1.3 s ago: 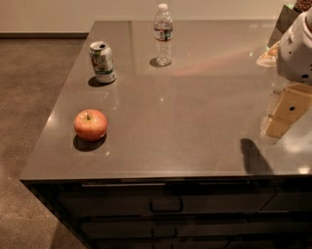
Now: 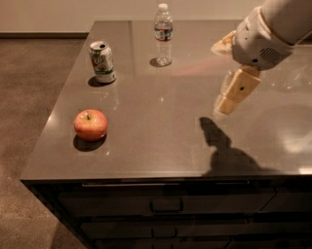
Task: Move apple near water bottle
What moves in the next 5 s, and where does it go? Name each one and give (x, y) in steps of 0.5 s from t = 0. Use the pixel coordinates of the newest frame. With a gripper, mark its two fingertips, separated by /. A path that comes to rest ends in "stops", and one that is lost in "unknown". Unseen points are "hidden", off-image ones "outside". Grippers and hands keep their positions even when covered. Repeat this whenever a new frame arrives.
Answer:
red apple: (91, 125) (91, 125) (91, 125) (91, 125) (91, 125) (91, 125) (91, 125) (90, 125) (94, 118) (111, 98) (130, 80)
robot gripper: (218, 117)/(213, 50) (182, 120)/(177, 55) (146, 124)/(141, 61) (130, 134)/(122, 72) (114, 145)/(103, 84) (102, 152)/(90, 94) (97, 152)/(87, 101) (92, 148)/(86, 109) (93, 135)/(90, 106) (108, 112)/(106, 88) (123, 92)/(123, 72)

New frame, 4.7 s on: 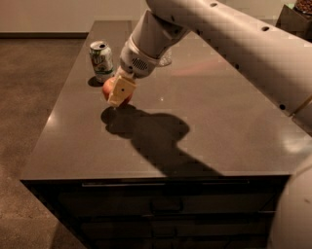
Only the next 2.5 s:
red apple: (117, 91) (135, 77) (149, 67) (159, 64) (164, 62) (168, 62)
robot gripper: (113, 105)/(112, 82) (127, 88)/(128, 69) (140, 75)/(142, 59) (150, 72)/(153, 56) (156, 70)/(158, 55) (159, 70)/(161, 55)

